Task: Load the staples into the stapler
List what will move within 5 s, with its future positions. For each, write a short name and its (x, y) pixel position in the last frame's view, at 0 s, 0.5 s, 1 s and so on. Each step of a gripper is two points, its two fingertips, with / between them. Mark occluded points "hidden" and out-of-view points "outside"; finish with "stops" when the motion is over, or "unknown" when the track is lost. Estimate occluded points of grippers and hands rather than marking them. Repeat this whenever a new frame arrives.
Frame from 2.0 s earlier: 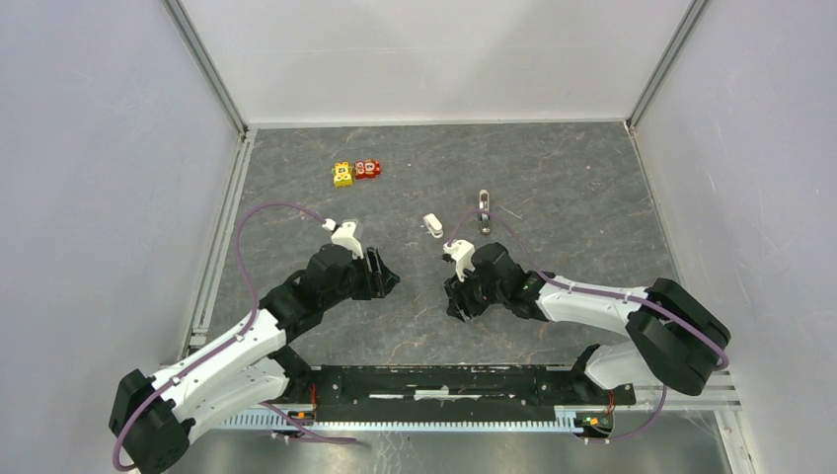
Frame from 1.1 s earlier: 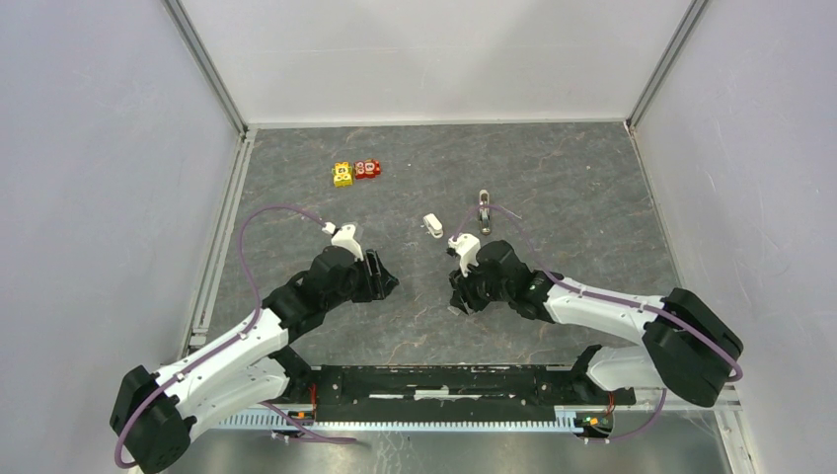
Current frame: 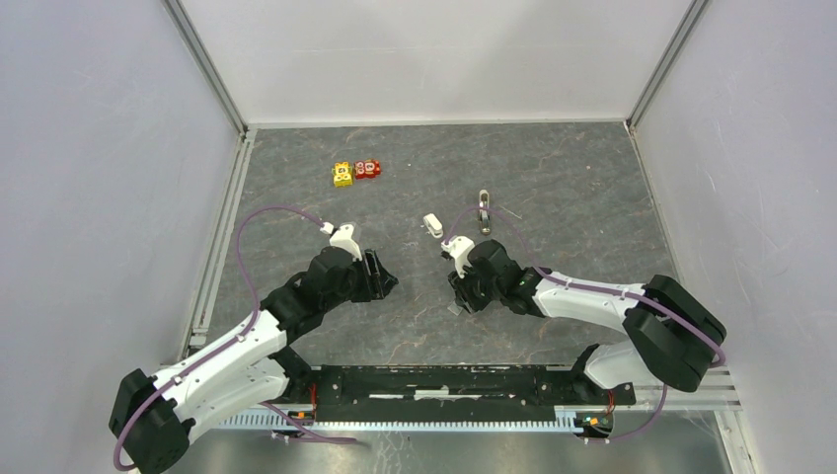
robot's left gripper: (377, 280)/(395, 279) (377, 280)/(395, 278) (376, 279)/(394, 278) (373, 280)/(392, 278) (366, 275)/(386, 273) (346, 260)/(381, 261) (330, 259)/(367, 265) stops
robot's right gripper: (456, 301)/(462, 295) (455, 303)/(461, 296) (457, 301)/(462, 296) (458, 300)/(461, 297) (458, 296)/(461, 293) (463, 262)/(466, 260) (475, 228)/(478, 227) (482, 217)/(486, 217) stops

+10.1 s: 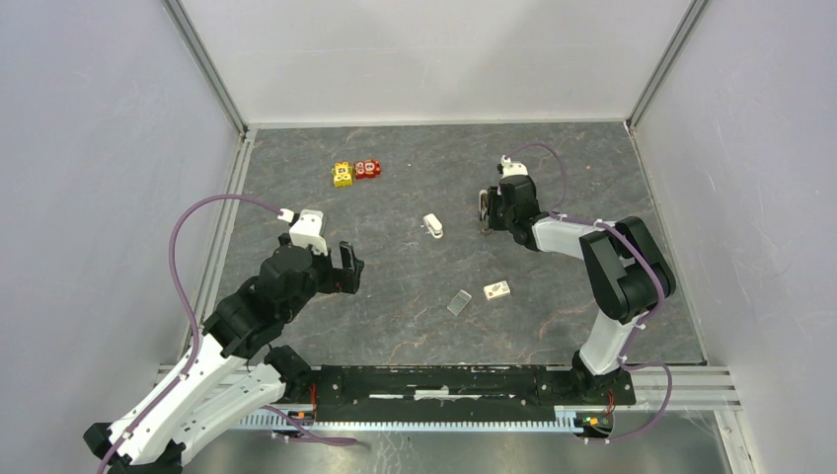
small beige stapler: (484, 212) (484, 212) (484, 212) (481, 211) (481, 210) (480, 210) (480, 210) (476, 216) (441, 255) (409, 292) (403, 296)
robot's left gripper: (323, 256)/(361, 261) (322, 256)/(360, 261) (321, 256)/(359, 262) (322, 257)/(359, 262) (322, 257)/(360, 262) (321, 256)/(359, 261) (321, 256)/(359, 261) (327, 264)/(364, 266) (340, 271)/(360, 261) (357, 289)/(365, 281) (364, 285)/(369, 280)
robot's right gripper: (487, 215)/(497, 215) (487, 218)/(498, 217) (483, 221)/(494, 219) (480, 218)/(491, 217) (480, 218)/(492, 217) (477, 221)/(490, 219) (484, 221)/(486, 221) (483, 230)/(485, 230) (440, 272)/(442, 271) (419, 305)/(420, 304) (412, 307)/(413, 305)

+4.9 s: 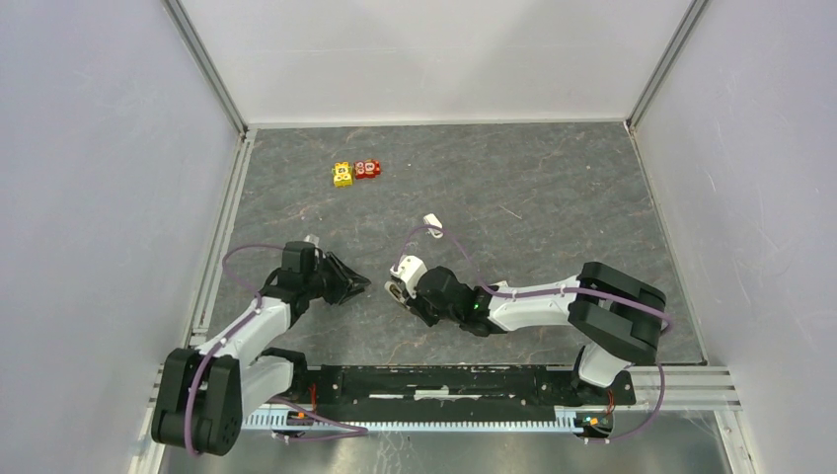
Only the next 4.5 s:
robot's left gripper: (363, 287)/(368, 281) (377, 286)/(381, 281) (391, 286)/(394, 282) (392, 291)/(397, 286) (385, 287)/(393, 282) (386, 293)/(394, 288) (392, 296)/(398, 292) (386, 282)/(395, 276) (335, 227)/(368, 226) (316, 242)/(349, 253)
robot's right gripper: (412, 307)/(414, 305) (410, 306)/(411, 305) (408, 305)/(410, 304) (406, 307)/(414, 296) (408, 302)/(416, 291) (411, 301)/(417, 295) (415, 303)/(420, 298) (413, 299)/(421, 292) (428, 264)/(459, 239) (498, 251)/(537, 239)

